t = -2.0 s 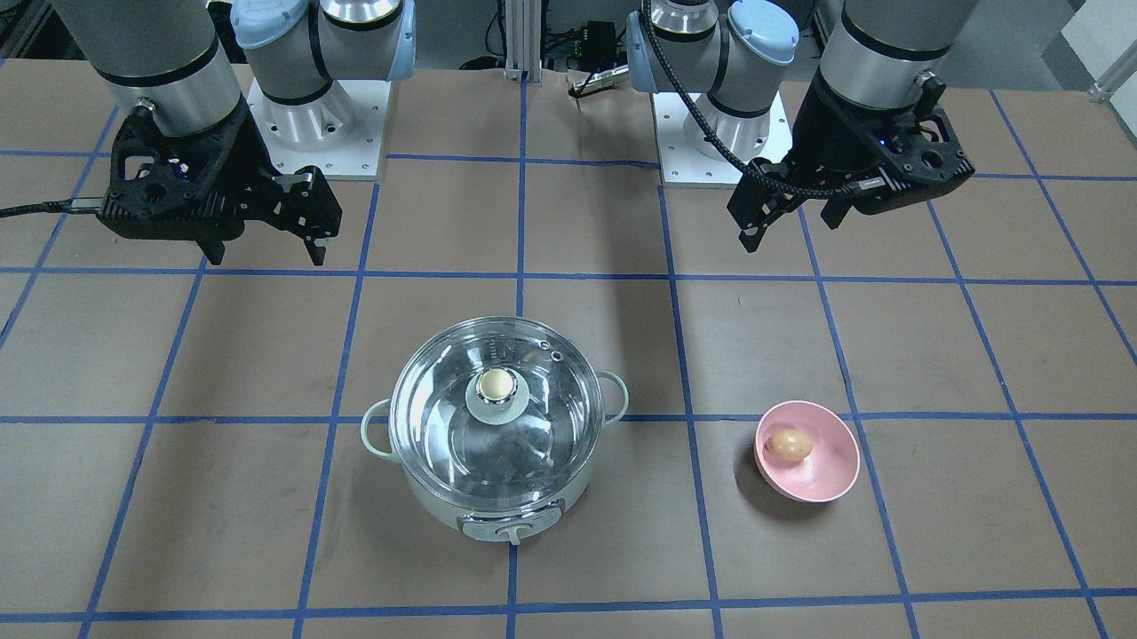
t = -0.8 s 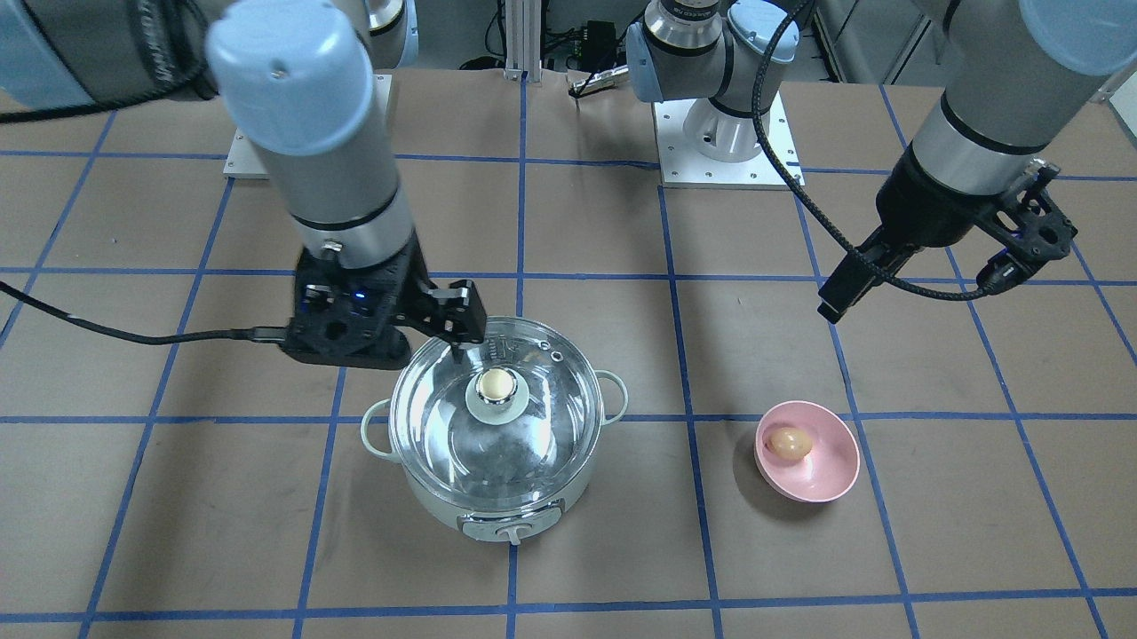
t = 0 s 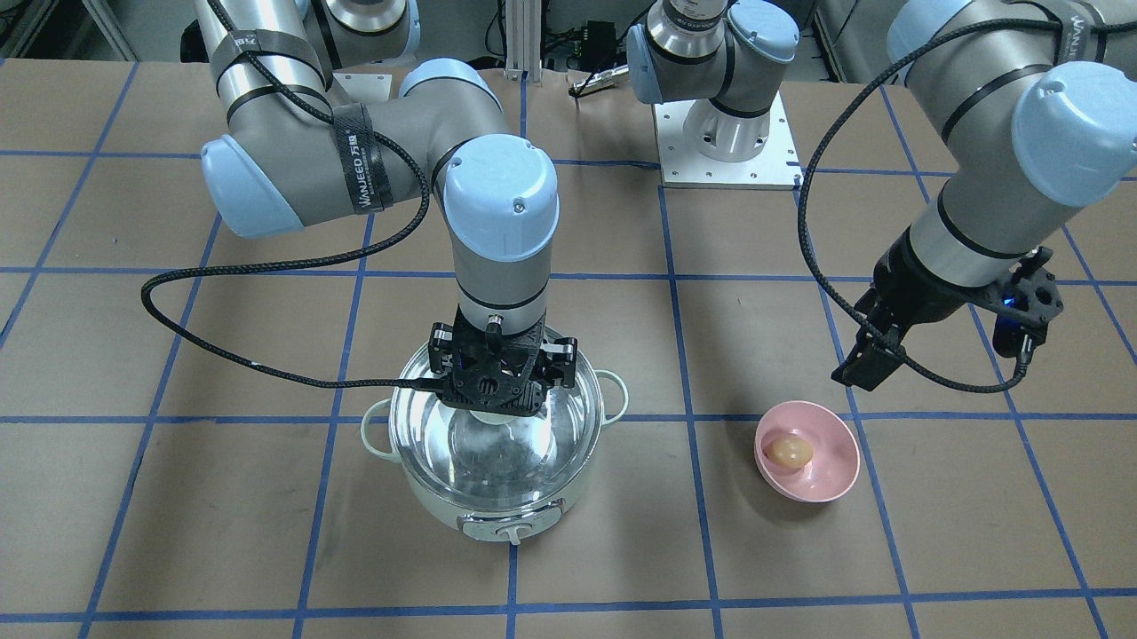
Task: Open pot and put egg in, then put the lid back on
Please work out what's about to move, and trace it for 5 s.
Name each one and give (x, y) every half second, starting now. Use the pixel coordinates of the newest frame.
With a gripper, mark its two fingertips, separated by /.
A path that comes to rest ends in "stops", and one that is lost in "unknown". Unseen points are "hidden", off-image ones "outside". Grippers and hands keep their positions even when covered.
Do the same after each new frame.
glass pot lid: (496, 408) (468, 397) (441, 386) (367, 348) (245, 282) (244, 270) (246, 261) stops
robot's left gripper: (860, 316)/(840, 380) (867, 371)/(862, 440) (852, 388)/(846, 456) (845, 403)/(840, 470) (831, 416)/(826, 483) (816, 417)/(809, 481) (806, 413)/(799, 475) (805, 417)/(797, 479) (802, 421)/(794, 483) (797, 423)/(790, 479) (797, 439)/(792, 475)
robot's right gripper: (539, 400)/(466, 390) (516, 401)/(471, 395) (489, 391)/(446, 384) (372, 318)/(323, 313) (258, 257)/(206, 253) (255, 240)/(204, 236) (259, 237)/(207, 234) stops

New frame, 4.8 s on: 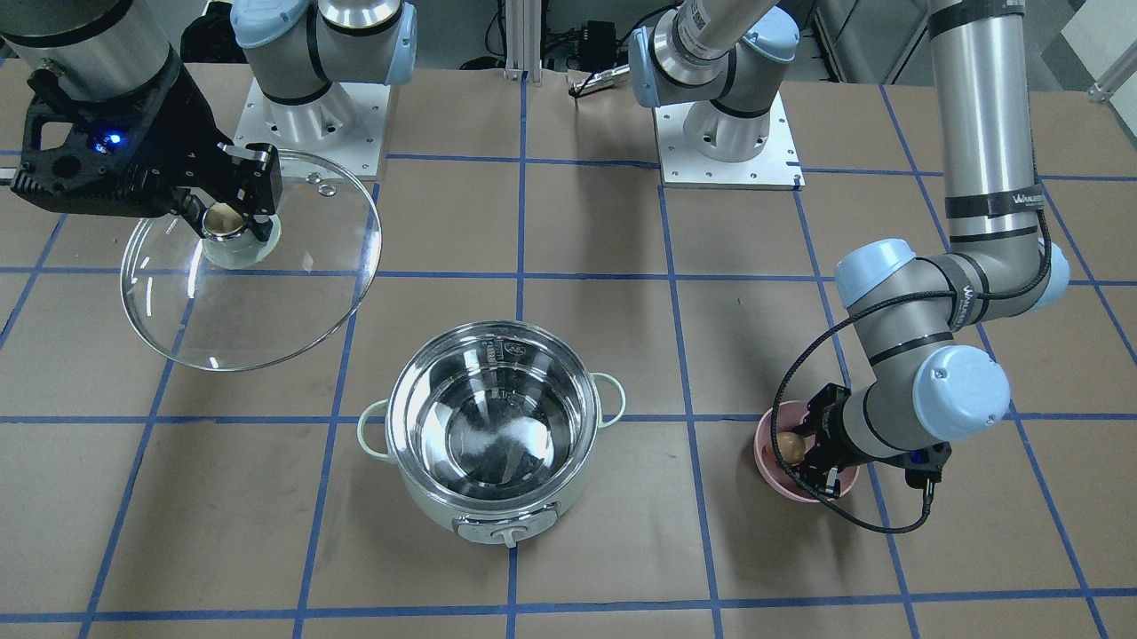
glass pot lid: (250, 261) (252, 261) (252, 261) (252, 261) (252, 261) (252, 261) (252, 261) (252, 261) (252, 261) (252, 261) (287, 280)
brown egg: (789, 451) (792, 452) (794, 453) (794, 453) (804, 440) (737, 432) (639, 426) (541, 419) (511, 421) (509, 428) (509, 431)
robot's left gripper: (796, 430)/(790, 476) (798, 444)/(794, 475) (798, 445)/(794, 475) (800, 445)/(795, 475) (816, 440)/(812, 470) (826, 399)/(821, 430) (733, 395)/(728, 429) (560, 402)/(550, 436) (517, 418)/(506, 452) (517, 411)/(507, 444) (526, 385)/(509, 450)

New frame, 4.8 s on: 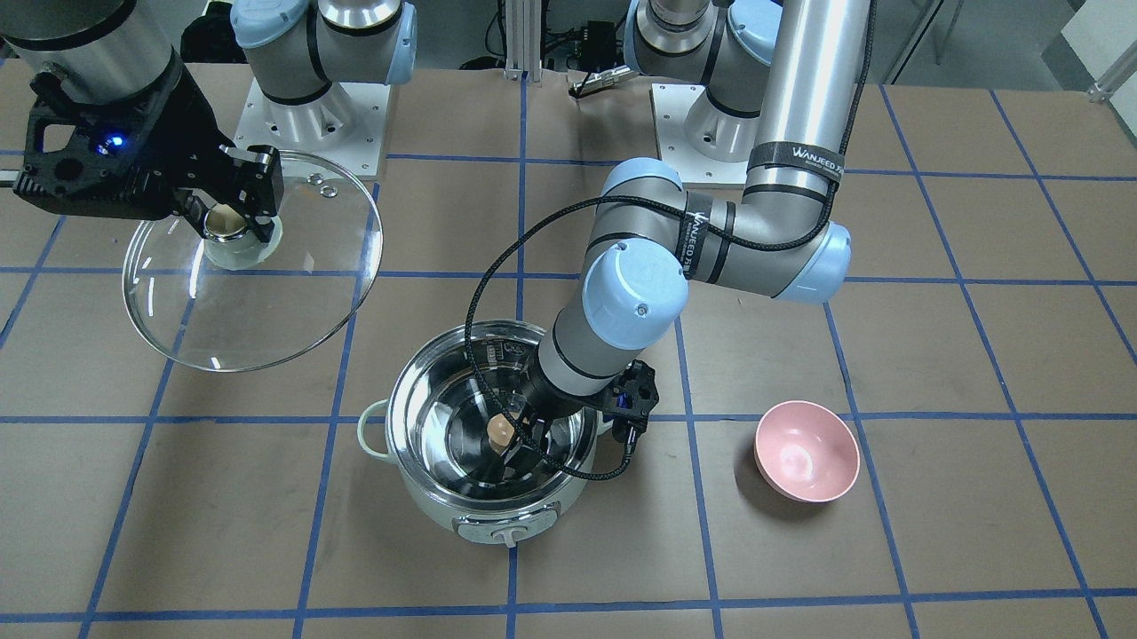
glass pot lid: (252, 261) (334, 306) (415, 351) (479, 387) (484, 397) (489, 405) stops
robot's left gripper: (523, 396)/(507, 452) (564, 361)/(544, 427) (734, 313)/(707, 375) (819, 239)/(761, 282) (808, 208)/(734, 229) (803, 195)/(724, 204) stops
robot's right gripper: (266, 238)/(215, 234) (273, 259)/(223, 254) (405, 322)/(357, 320) (503, 373)/(459, 371) (508, 389)/(465, 388) (507, 392)/(465, 391) (508, 397)/(467, 396) (509, 399)/(467, 398) (510, 405)/(468, 404) (523, 391)/(443, 388) (433, 295)/(343, 288)

